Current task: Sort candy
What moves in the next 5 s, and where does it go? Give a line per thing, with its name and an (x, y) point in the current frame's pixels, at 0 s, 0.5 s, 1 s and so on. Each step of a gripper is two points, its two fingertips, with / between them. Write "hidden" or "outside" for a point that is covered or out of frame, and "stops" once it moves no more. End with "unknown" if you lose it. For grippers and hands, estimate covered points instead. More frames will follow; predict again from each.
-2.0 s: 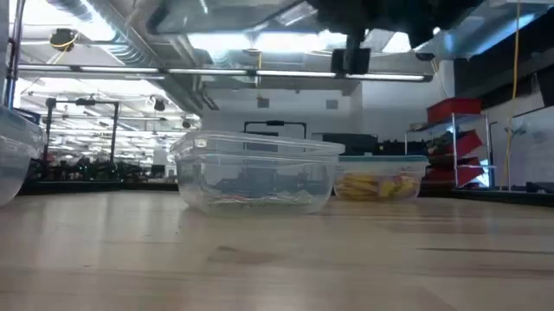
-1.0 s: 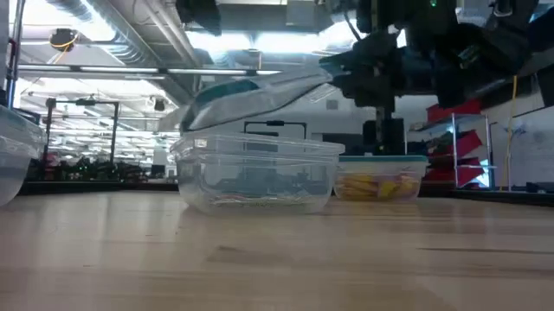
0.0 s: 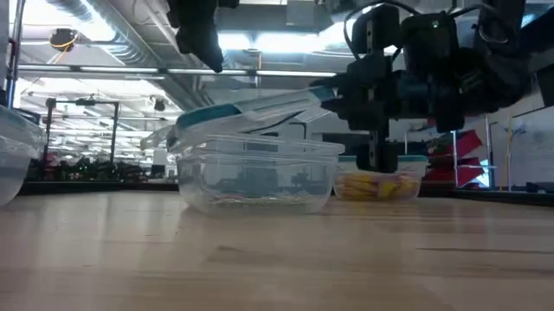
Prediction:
clear plastic container with small candies: (257, 173) (261, 175) (261, 174) (261, 174) (264, 173) (267, 173) (268, 173) (269, 174) (271, 174) (256, 172) (248, 172)
clear lid with teal rim: (251, 115) (258, 111) (257, 126) (257, 132) (262, 131) (268, 130) (271, 132) (273, 133) (272, 133) (256, 139) (248, 143)
left gripper: (216, 73)/(221, 72) (216, 73)/(220, 72) (203, 79)/(207, 77) (180, 116)/(185, 115) (175, 153)/(180, 152) (177, 164)/(182, 163) (182, 162)/(186, 160) (190, 121)/(195, 120) (205, 138)/(210, 137) (222, 130)/(227, 128) (232, 139)/(237, 137)
right gripper: (309, 84)/(320, 104) (314, 92)/(315, 119) (333, 124)/(335, 144) (363, 159)/(366, 168) (372, 177)/(377, 180) (368, 181)/(373, 184) (356, 185)/(360, 188) (358, 117)/(362, 121) (323, 132)/(327, 135) (306, 112)/(311, 116) (325, 138)/(330, 141)

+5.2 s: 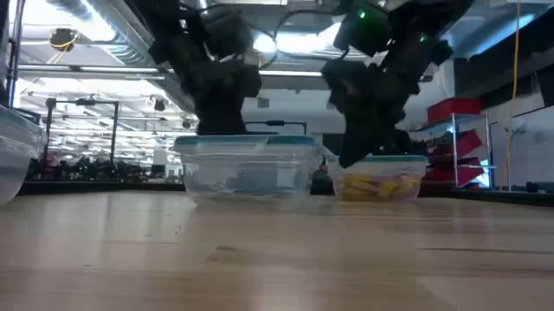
clear plastic container with small candies: (248, 172) (255, 172) (251, 173) (233, 173) (207, 173) (211, 173) (217, 174) (208, 173) (199, 173) (192, 173) (190, 173)
clear lid with teal rim: (248, 143) (252, 145) (248, 149) (232, 148) (206, 147) (209, 148) (214, 149) (205, 148) (197, 146) (191, 145) (189, 144)
left gripper: (234, 151)/(239, 149) (246, 154)/(251, 152) (244, 148)/(249, 145) (224, 138)/(228, 136) (203, 143)/(209, 142) (219, 147)/(224, 146) (227, 155)/(232, 153) (221, 149)/(227, 147) (216, 144)/(221, 142) (215, 136)/(220, 133) (219, 137)/(223, 134)
right gripper: (339, 164)/(345, 168) (320, 163)/(326, 167) (312, 151)/(317, 155) (309, 135)/(314, 139) (299, 128)/(304, 131) (283, 140)/(288, 143) (267, 168)/(273, 171) (272, 157)/(277, 160) (276, 146)/(282, 149) (267, 123)/(281, 126) (265, 124)/(275, 127)

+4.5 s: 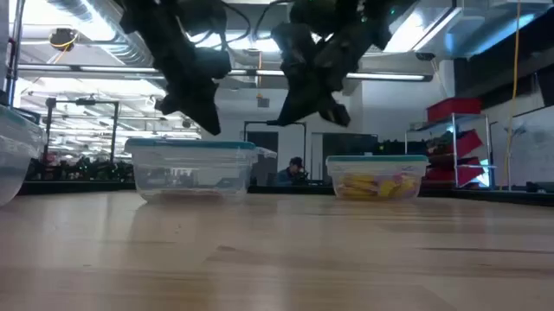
clear plastic container with small candies: (192, 173) (190, 173) (189, 173) (189, 173) (163, 171) (172, 170) (196, 171) (216, 173) stops
clear lid with teal rim: (191, 145) (189, 144) (187, 143) (187, 143) (164, 141) (174, 140) (198, 142) (216, 148) stops
left gripper: (215, 136)/(220, 133) (219, 137)/(223, 134) (222, 138)/(227, 136) (185, 130)/(190, 128) (212, 137)/(217, 136) (194, 132)/(200, 129) (194, 148)/(199, 146) (225, 121)/(230, 118) (201, 59)/(206, 56) (131, 20)/(136, 17) (113, 43)/(117, 40)
right gripper: (267, 123)/(281, 126) (265, 124)/(275, 127) (264, 125)/(268, 129) (249, 151)/(255, 155) (267, 149)/(272, 151) (251, 155)/(257, 157) (255, 143)/(260, 146) (290, 74)/(293, 78) (340, 29)/(344, 33) (394, 39)/(397, 42) (394, 67)/(396, 71)

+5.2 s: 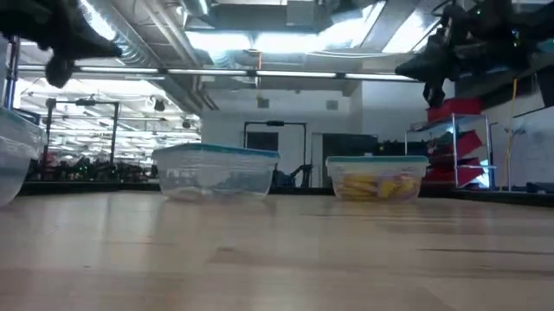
left gripper: (120, 55)/(123, 52) (154, 88)/(157, 85) (154, 94)/(157, 91) (155, 94)/(158, 91) (155, 95)/(158, 92) (155, 95)/(158, 92) (155, 95)/(158, 92) (154, 92)/(157, 89) (153, 85)/(156, 81) (151, 78)/(154, 74) (151, 79)/(154, 75)
right gripper: (395, 70)/(397, 73) (403, 91)/(405, 94) (409, 100)/(411, 104) (410, 130)/(413, 133) (410, 143)/(413, 147) (419, 117)/(421, 121) (427, 92)/(429, 95) (432, 76)/(434, 79) stops

